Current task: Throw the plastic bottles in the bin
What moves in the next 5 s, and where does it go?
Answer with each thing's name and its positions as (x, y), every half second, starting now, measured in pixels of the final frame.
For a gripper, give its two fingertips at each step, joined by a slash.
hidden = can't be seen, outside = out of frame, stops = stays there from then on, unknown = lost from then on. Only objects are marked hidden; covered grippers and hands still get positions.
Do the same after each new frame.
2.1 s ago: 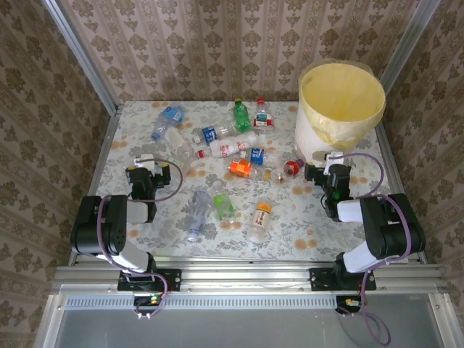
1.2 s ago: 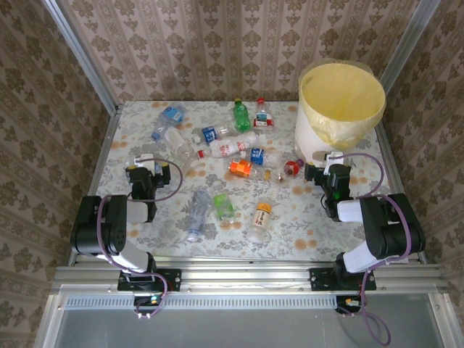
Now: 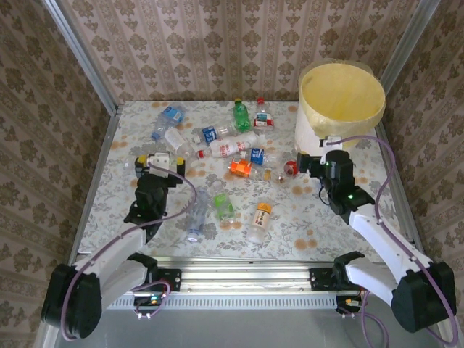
clear bottle with orange and white label: (260, 220) (260, 220) (260, 220) (261, 218) (264, 212) (292, 161) (336, 90) (358, 54) (331, 107) hidden hidden
robot's left gripper: (148, 155)/(177, 157) (179, 162)/(206, 172) (187, 165)/(213, 179) (185, 168)/(211, 181) (185, 167)/(210, 181) (186, 165)/(211, 179) (186, 165)/(211, 179) (181, 165)/(207, 178) (175, 166)/(202, 177) (176, 165)/(203, 174) (178, 166)/(205, 173)
robot's right gripper: (304, 153)/(332, 153) (265, 198)/(287, 201) (255, 217)/(276, 222) (253, 213)/(269, 216) (259, 208)/(273, 209) (282, 158)/(296, 154) (325, 93)/(347, 88) (346, 56)/(371, 52) (329, 74)/(362, 73) (335, 99)/(368, 103) (318, 180)/(345, 187)

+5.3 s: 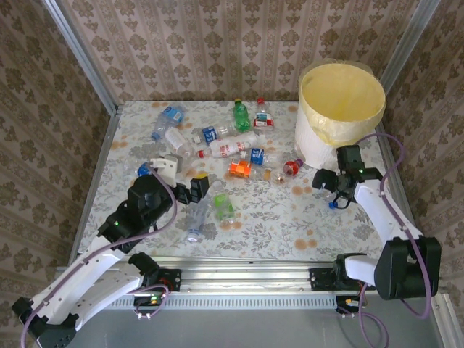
clear bottle with blue label and blue cap: (328, 185) (328, 185) (327, 184) (324, 183) (320, 178) (316, 170) (306, 167) (299, 152) (311, 121) (332, 96) (349, 85)
robot's left gripper: (179, 166)/(205, 174) (176, 167)/(202, 176) (171, 167)/(198, 175) (166, 167)/(194, 174) (164, 166)/(192, 173) (164, 164)/(192, 170) (164, 165)/(192, 171) (164, 165)/(192, 171) (163, 166)/(191, 172) (162, 166)/(190, 172) (159, 169)/(187, 175)
robot's right gripper: (320, 183)/(346, 192) (320, 178)/(343, 187) (316, 184)/(337, 193) (315, 186)/(328, 192) (314, 183)/(325, 189) (308, 173)/(319, 177) (296, 173)/(306, 175) (288, 162)/(298, 159) (296, 129)/(307, 122) (318, 102)/(335, 95) (330, 90)/(351, 84)

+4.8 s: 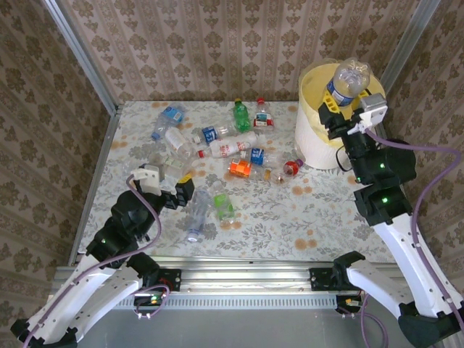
clear bottle with blue label and blue cap: (347, 85) (351, 85) (349, 83) (343, 84) (341, 93) hidden hidden hidden hidden hidden hidden
pale blue unlabeled bottle: (198, 215) (198, 215) (198, 215) (198, 215) (198, 215) (198, 215) (198, 215) (198, 215) (197, 216) (203, 208) (223, 190)
robot's left gripper: (160, 169)/(188, 175) (159, 170)/(187, 175) (157, 170)/(186, 175) (157, 170)/(186, 175) (158, 171)/(187, 177) (164, 173)/(191, 179) (180, 182)/(205, 188) (189, 199)/(212, 204) (185, 214)/(205, 216) (189, 219)/(200, 220) (192, 203)/(202, 205)
robot's right gripper: (329, 91)/(348, 85) (335, 88)/(356, 81) (332, 88)/(354, 81) (335, 73)/(354, 69) (335, 70)/(367, 75) (338, 77)/(369, 81) (309, 118)/(334, 119) (288, 160)/(310, 159) (283, 164)/(305, 163) (279, 163)/(300, 163) (276, 166)/(296, 166)

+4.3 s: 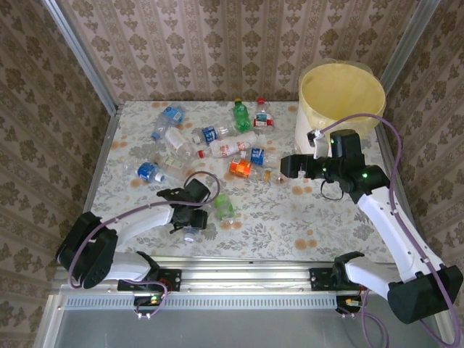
pale blue unlabeled bottle: (196, 216) (215, 197) (234, 178) (254, 165) (257, 165) (259, 164) (264, 169) (264, 171) (266, 179) (268, 181) (269, 182)
robot's left gripper: (186, 220)/(201, 222) (191, 213)/(201, 214) (207, 183)/(216, 188) (246, 177)/(253, 184) (253, 177)/(260, 185) (257, 176)/(263, 183) (259, 180)/(265, 187) (259, 182)/(265, 189) (261, 188)/(266, 196) (263, 190)/(267, 199) (265, 190)/(269, 198)
robot's right gripper: (281, 163)/(302, 162) (278, 165)/(299, 165) (273, 164)/(290, 163) (272, 162)/(288, 159) (267, 158)/(282, 156) (268, 158)/(283, 157) (268, 167)/(282, 162) (265, 166)/(279, 163) (269, 159)/(283, 158) (266, 158)/(278, 158) (265, 165)/(278, 166)

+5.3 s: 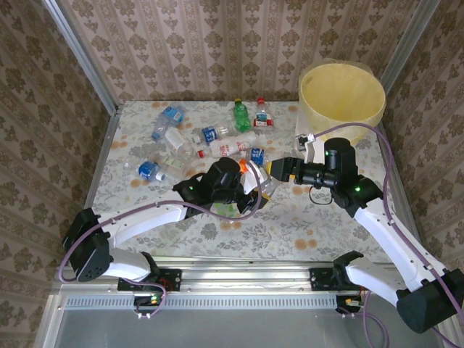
pale blue unlabeled bottle: (269, 182) (272, 183) (287, 142) (306, 119) (326, 96) (334, 93) (336, 103) (338, 113) stops
clear bottle with green label: (223, 204) (223, 204) (223, 204) (223, 204) (223, 204) (223, 204) (223, 204) (223, 204) (225, 199) (228, 193) (232, 188)
robot's left gripper: (264, 189)/(268, 197) (260, 178)/(273, 202) (241, 169)/(257, 195) (227, 172)/(246, 196) (223, 171)/(243, 193) (205, 175)/(228, 189) (198, 190)/(223, 196) (208, 189)/(231, 192) (209, 200)/(227, 203) (216, 197)/(228, 200) (233, 178)/(244, 185)
robot's right gripper: (267, 166)/(278, 167) (271, 166)/(279, 166) (293, 126)/(304, 124) (354, 96)/(374, 89) (341, 65)/(374, 63) (335, 85)/(370, 87) (307, 129)/(333, 130) (288, 159)/(311, 156) (287, 165)/(310, 162) (286, 166)/(309, 163) (282, 165)/(304, 164)

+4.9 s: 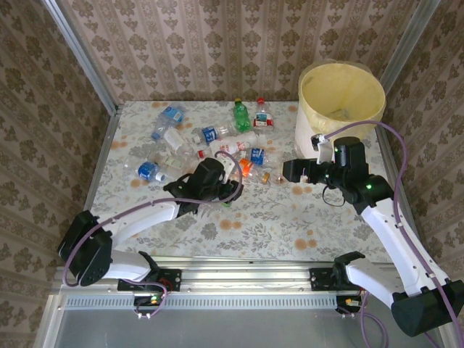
clear bottle with green label: (230, 189) (240, 187) (250, 185) (257, 183) (259, 182) (283, 158) (314, 124) (335, 99) (350, 76) hidden hidden
robot's left gripper: (229, 180)/(240, 186) (248, 175)/(258, 185) (256, 180)/(264, 191) (258, 179)/(266, 190) (253, 171)/(270, 194) (230, 170)/(250, 189) (222, 171)/(243, 187) (218, 173)/(239, 188) (213, 170)/(235, 184) (208, 171)/(230, 183) (207, 172)/(230, 180)
robot's right gripper: (284, 166)/(305, 164) (271, 165)/(287, 165) (260, 171)/(271, 172) (259, 174)/(266, 175) (262, 174)/(267, 175) (291, 150)/(298, 148) (323, 125)/(333, 121) (341, 115)/(353, 111) (346, 92)/(359, 89) (339, 84)/(374, 84) (325, 103)/(357, 100)

